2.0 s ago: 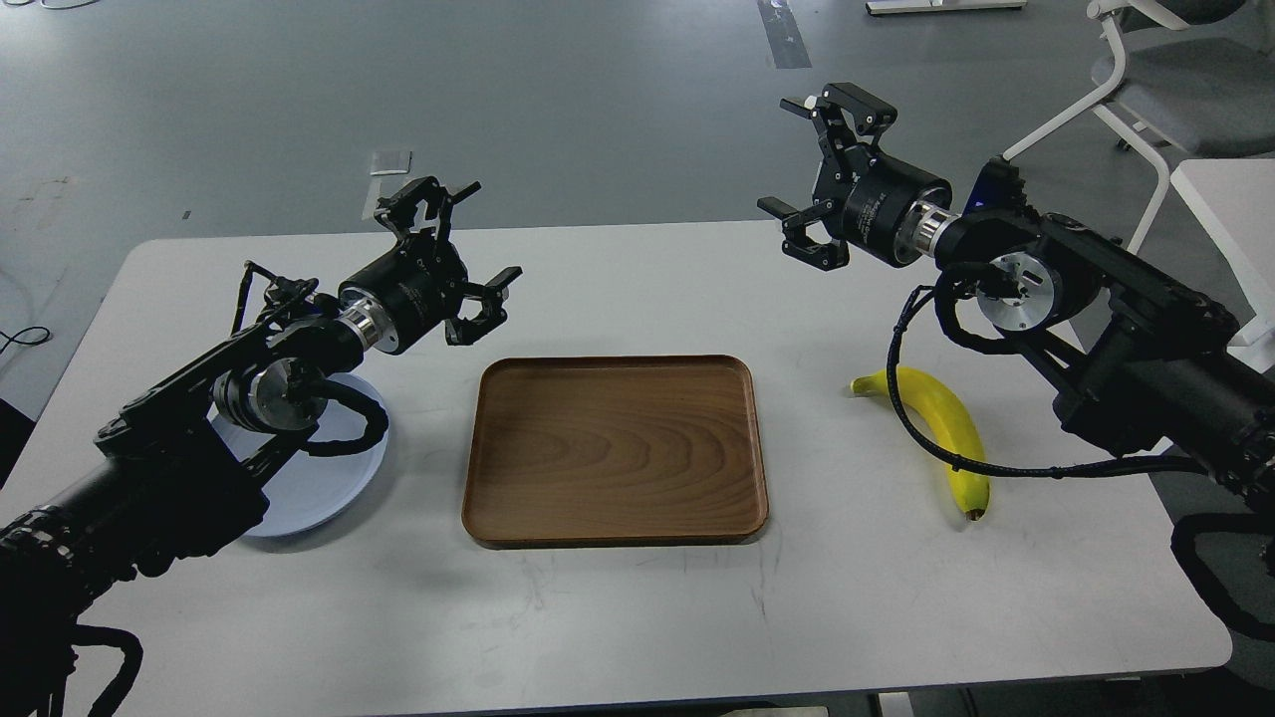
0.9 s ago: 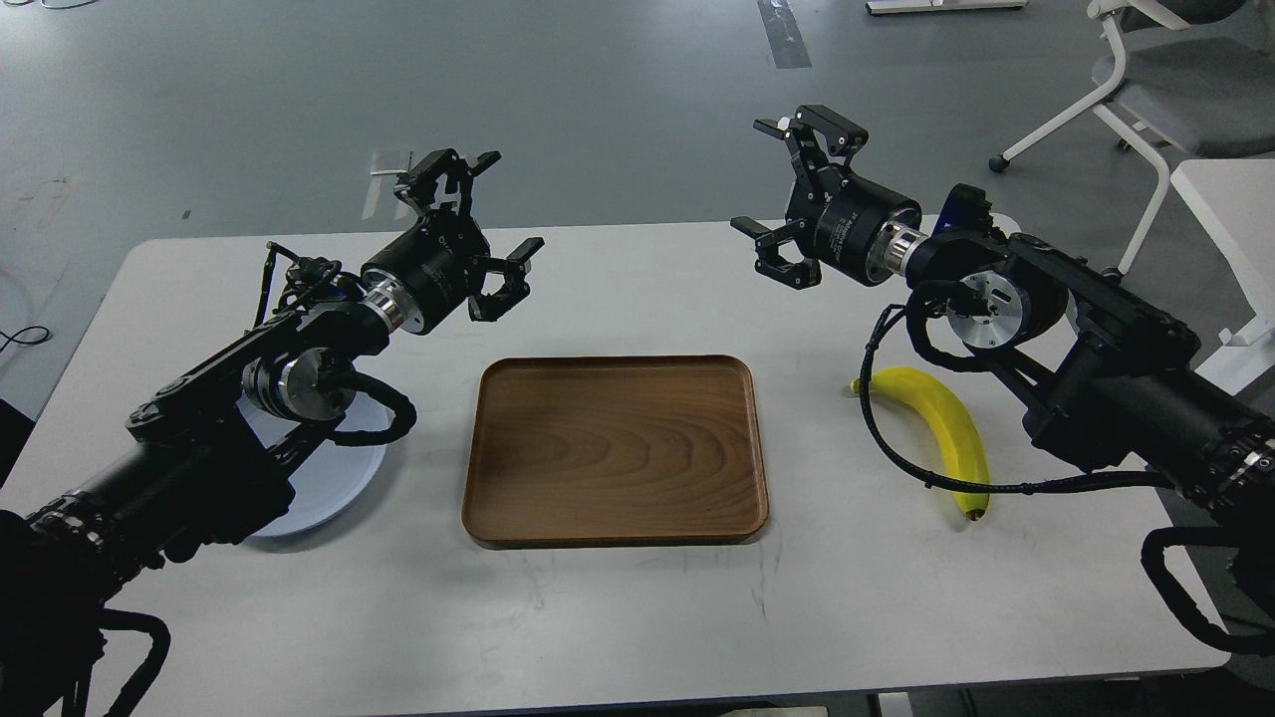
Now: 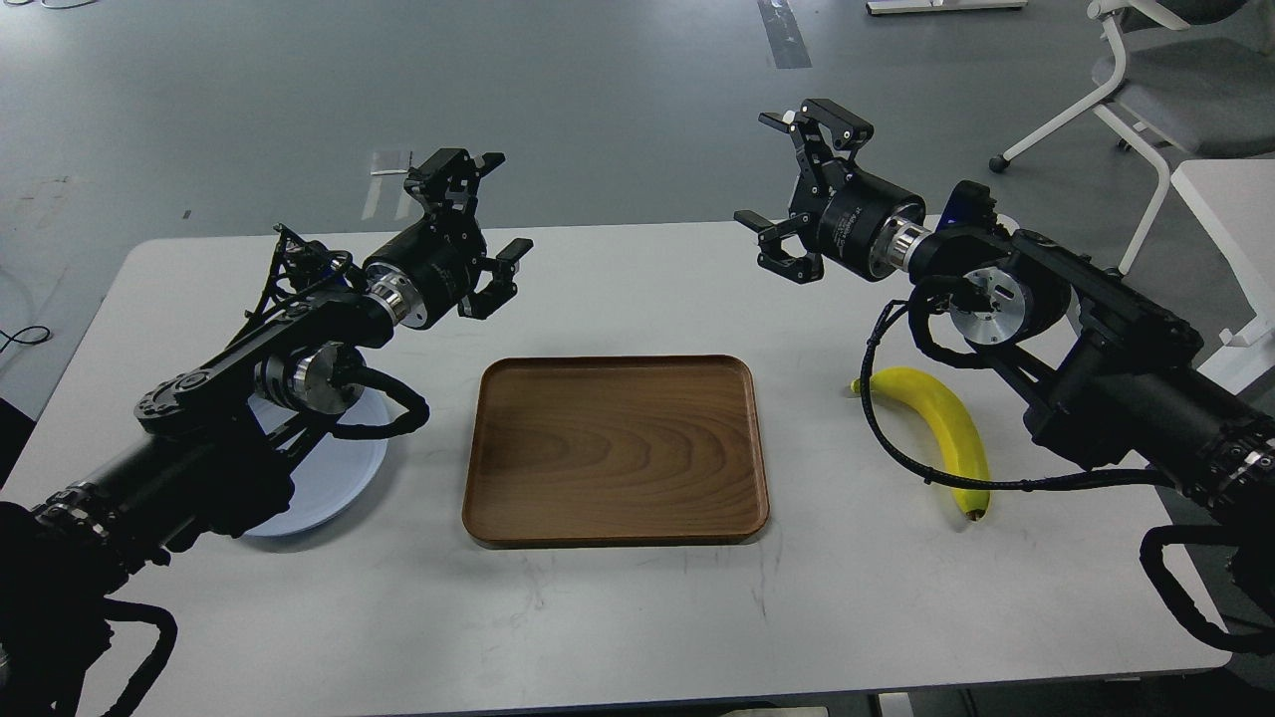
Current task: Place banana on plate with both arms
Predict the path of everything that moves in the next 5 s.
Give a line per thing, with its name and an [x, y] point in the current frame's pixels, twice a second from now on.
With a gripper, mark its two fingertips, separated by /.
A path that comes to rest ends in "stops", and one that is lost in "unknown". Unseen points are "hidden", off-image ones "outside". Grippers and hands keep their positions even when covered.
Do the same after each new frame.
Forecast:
robot's left gripper: [493, 151]/[524, 229] [511, 156]/[541, 234] [513, 156]/[531, 233] [589, 197]/[537, 221] [347, 245]/[279, 248] [241, 350]/[168, 356] [247, 359]/[175, 365] [253, 367]/[183, 373] [262, 376]/[193, 382] [247, 387]/[177, 393] [233, 420]/[165, 427]
robot's right gripper: [769, 114]/[743, 204] [771, 111]/[743, 201] [778, 117]/[751, 207] [800, 122]/[770, 210] [820, 112]/[789, 200] [831, 110]/[798, 198] [834, 107]/[801, 196] [834, 102]/[801, 192] [836, 98]/[803, 188] [854, 94]/[819, 184] [859, 92]/[825, 182]

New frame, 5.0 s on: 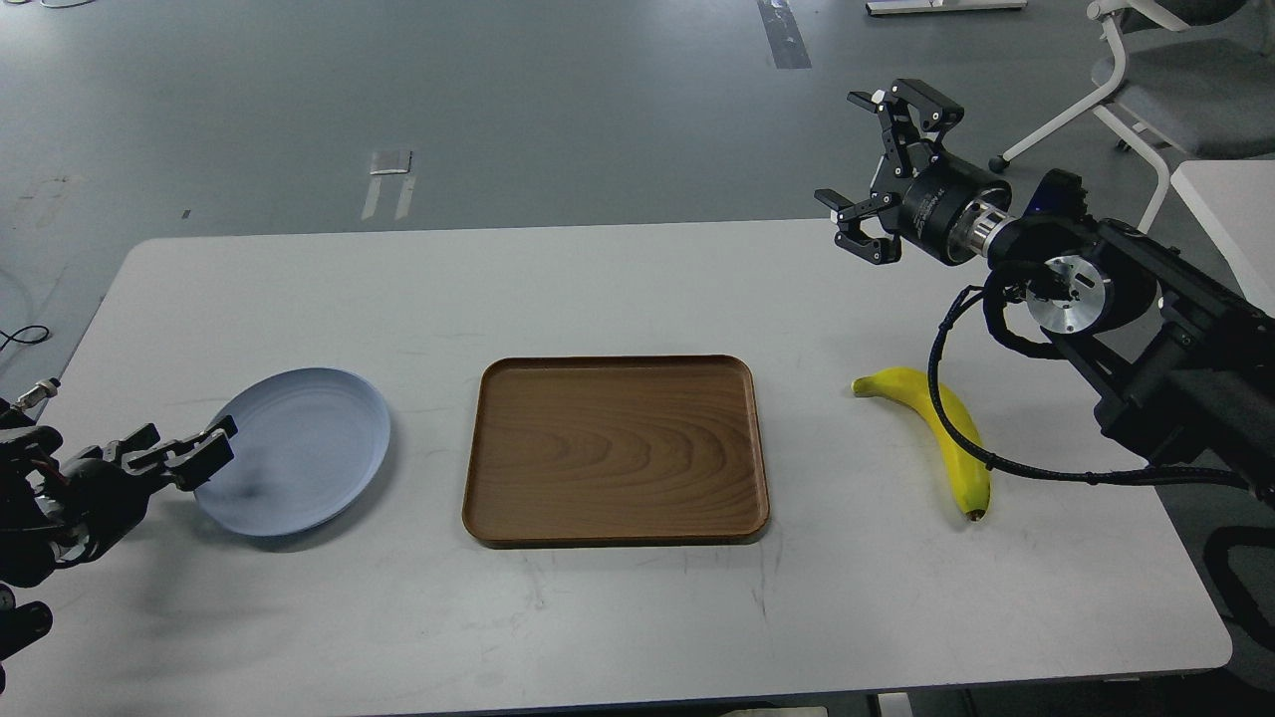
light blue plate: [293, 452] [293, 452] [298, 449] [305, 444] [340, 360] [541, 384] [616, 441] [635, 444] stops
robot's left gripper: [233, 420]/[164, 427] [241, 436]/[193, 441] [218, 436]/[218, 436] [221, 419]/[221, 419] [266, 343]/[266, 343] [489, 338]/[489, 338] [558, 380]/[558, 380] [597, 391]/[555, 373] [555, 199]/[510, 224] [477, 58]/[501, 146] [467, 107]/[493, 189]
robot's right gripper: [859, 92]/[825, 182] [858, 94]/[824, 184] [859, 93]/[825, 183] [861, 95]/[826, 185] [874, 85]/[838, 176] [893, 72]/[853, 163] [911, 64]/[867, 156] [916, 64]/[873, 156] [930, 79]/[897, 171] [885, 279]/[942, 276] [931, 365]/[991, 354]

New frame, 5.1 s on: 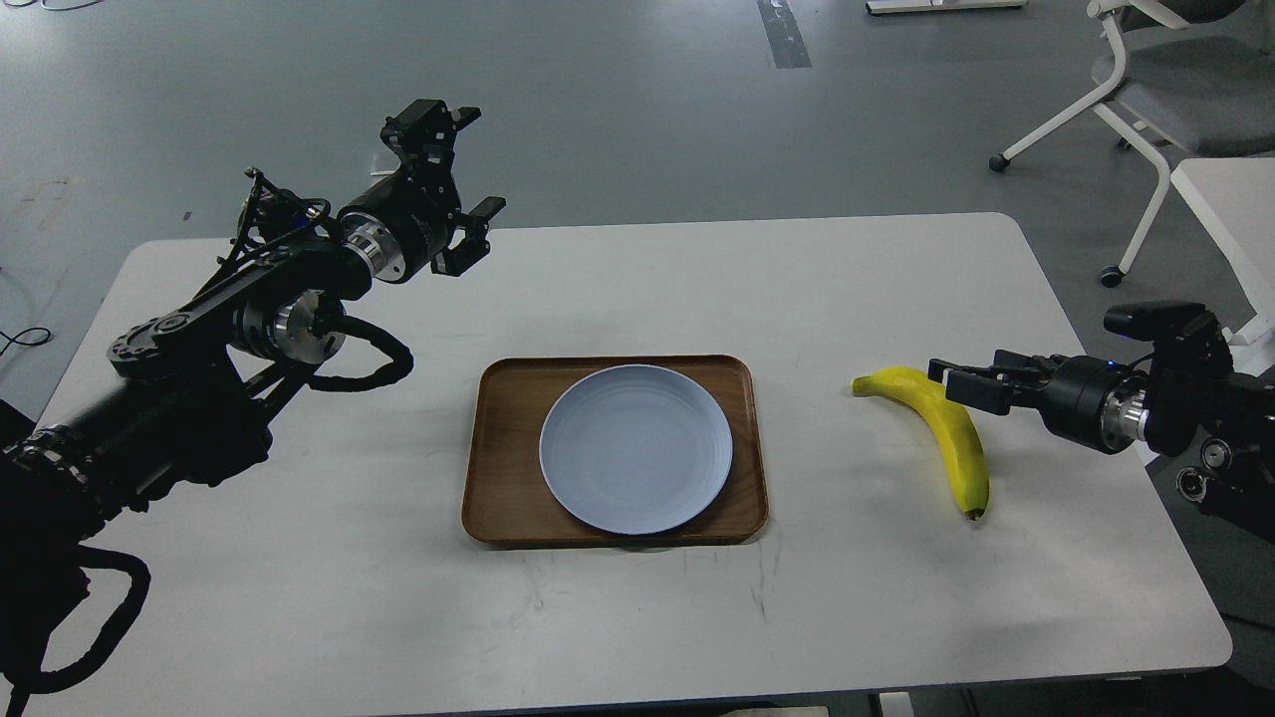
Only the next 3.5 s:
yellow banana: [940, 426] [928, 428] [917, 424] [718, 324] [623, 401] [636, 416] [634, 426] [634, 426]
robot's right gripper: [934, 365]/[994, 358] [895, 435]/[942, 430] [913, 410]/[913, 410] [731, 303]/[731, 303] [618, 391]/[618, 391] [613, 406]/[659, 359] [664, 105]/[719, 121] outside/[780, 92]

